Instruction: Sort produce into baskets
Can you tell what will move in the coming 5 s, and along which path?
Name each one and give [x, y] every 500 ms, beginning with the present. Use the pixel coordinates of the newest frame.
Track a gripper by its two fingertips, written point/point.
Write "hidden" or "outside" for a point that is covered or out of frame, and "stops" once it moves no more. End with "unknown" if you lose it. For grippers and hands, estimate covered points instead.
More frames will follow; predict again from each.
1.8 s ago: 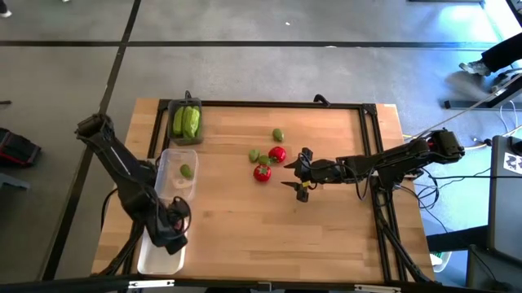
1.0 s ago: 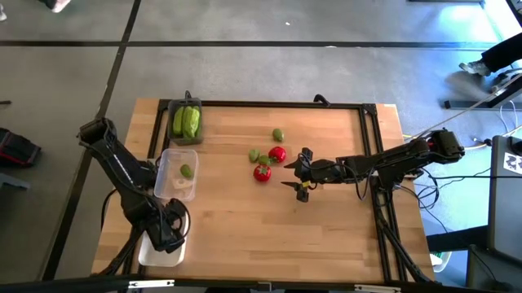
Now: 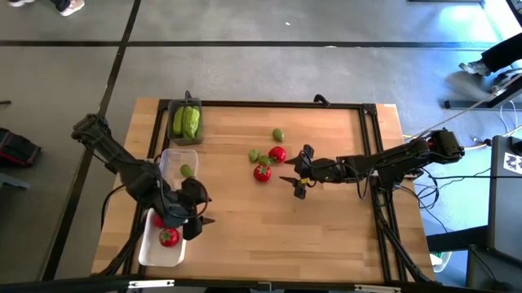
small green fruit: [278, 134] [278, 134] [278, 134] [278, 134] [278, 134] [277, 134] [272, 134] [265, 146] [259, 165] [257, 171] [257, 175]
robot's left gripper: [211, 202]/[214, 221] [218, 188]/[220, 209] [220, 180]/[223, 200] [220, 178]/[223, 199] [220, 178]/[223, 199] [222, 179]/[224, 200] [222, 172]/[227, 192] [230, 167]/[234, 188] [251, 168]/[251, 188] [260, 165]/[260, 184] [262, 171]/[261, 183]
robot's right gripper: [281, 176]/[284, 163] [279, 166]/[285, 152] [285, 135]/[297, 124] [276, 131]/[288, 121] [275, 138]/[286, 129] [277, 139]/[283, 133] [274, 137]/[278, 133] [265, 157]/[266, 150] [260, 172]/[260, 165] [260, 180]/[258, 173] [259, 179]/[257, 172]

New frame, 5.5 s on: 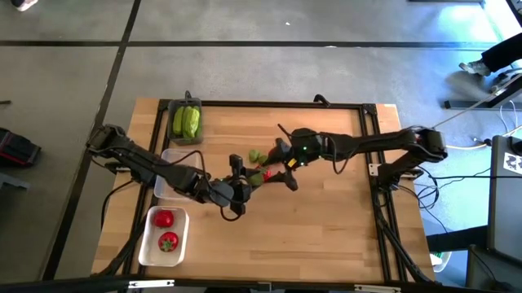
small green fruit: [256, 178] [238, 176] hidden hidden hidden hidden hidden hidden hidden hidden [183, 179]
robot's left gripper: [260, 173]/[260, 185] [242, 170]/[244, 182] [207, 172]/[211, 183] [186, 171]/[192, 181] [178, 176]/[184, 185] [181, 178]/[187, 187] [181, 177]/[187, 187] [182, 175]/[190, 190] [188, 177]/[197, 191] [195, 171]/[204, 186] [221, 157]/[229, 173]
robot's right gripper: [265, 180]/[262, 166] [286, 165]/[291, 152] [297, 168]/[303, 155] [299, 171]/[305, 159] [300, 172]/[306, 161] [299, 172]/[306, 161] [298, 172]/[304, 160] stops

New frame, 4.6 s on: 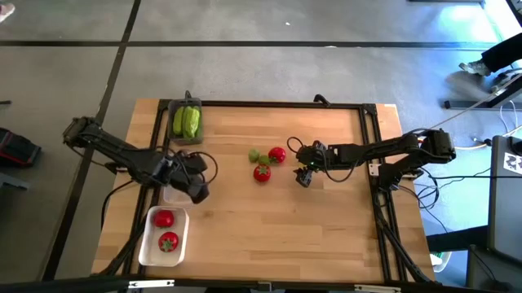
small green fruit: [254, 155] [254, 155] [254, 155] [254, 155] [254, 154] [254, 153] [248, 155] [227, 164] hidden hidden hidden
robot's left gripper: [200, 168]/[209, 183] [225, 154]/[233, 170] [241, 146]/[251, 159] [246, 147]/[257, 157] [248, 150]/[258, 160] [251, 153]/[255, 158] [249, 155]/[253, 161] [224, 163]/[227, 170] [194, 179]/[198, 186] [187, 184]/[191, 191] [183, 180]/[189, 188]

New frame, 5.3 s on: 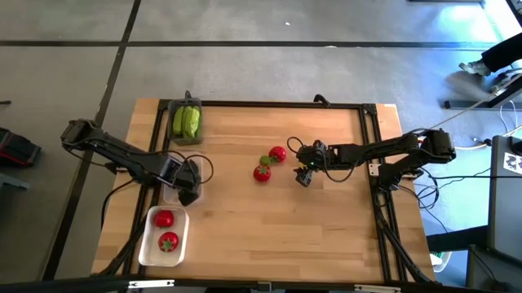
red tomato: [262, 173] [262, 173] [262, 173] [262, 173] [262, 173] [262, 173] [262, 173] [260, 175] [256, 178] [254, 181] [251, 185]
robot's left gripper: [183, 180]/[189, 190] [193, 177]/[199, 189] [217, 170]/[222, 181] [233, 164]/[238, 175] [247, 157]/[253, 167] [259, 153]/[265, 164] [262, 151]/[269, 161] [262, 153]/[269, 162] [262, 156]/[269, 166] [264, 158]/[269, 167] [265, 160]/[269, 169]

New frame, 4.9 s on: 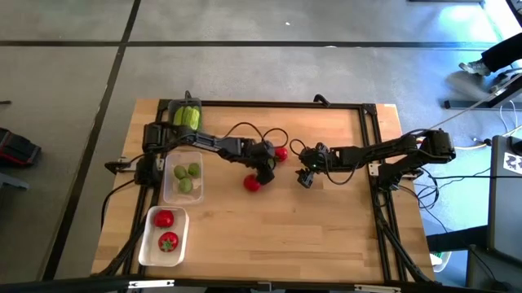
red tomato: [252, 183] [245, 192] [245, 186] [245, 190] stops
small green fruit: [268, 161] [259, 160] [233, 165] hidden hidden hidden hidden hidden hidden hidden hidden
robot's left gripper: [265, 160]/[269, 168] [256, 158]/[260, 167] [230, 163]/[234, 173] [204, 166]/[208, 177] [190, 173]/[195, 182] [188, 175]/[193, 184] [186, 176]/[192, 189] [204, 176]/[208, 191] [225, 175]/[224, 191] [234, 176]/[234, 192] [247, 180]/[245, 198]

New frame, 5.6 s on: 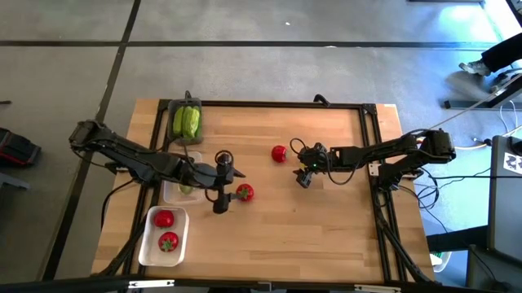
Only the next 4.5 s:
red tomato: [245, 193] [246, 193] [247, 194] [246, 195] [245, 195] [231, 201] [206, 214] [187, 223] [183, 220] [178, 216]
robot's left gripper: [245, 178]/[245, 195] [248, 180]/[248, 196] [247, 187]/[247, 203] [246, 189]/[246, 203] [245, 190]/[245, 201] [232, 195]/[233, 206] [208, 207]/[209, 217] [179, 219]/[183, 229] [176, 212]/[181, 222] [177, 212]/[181, 223]

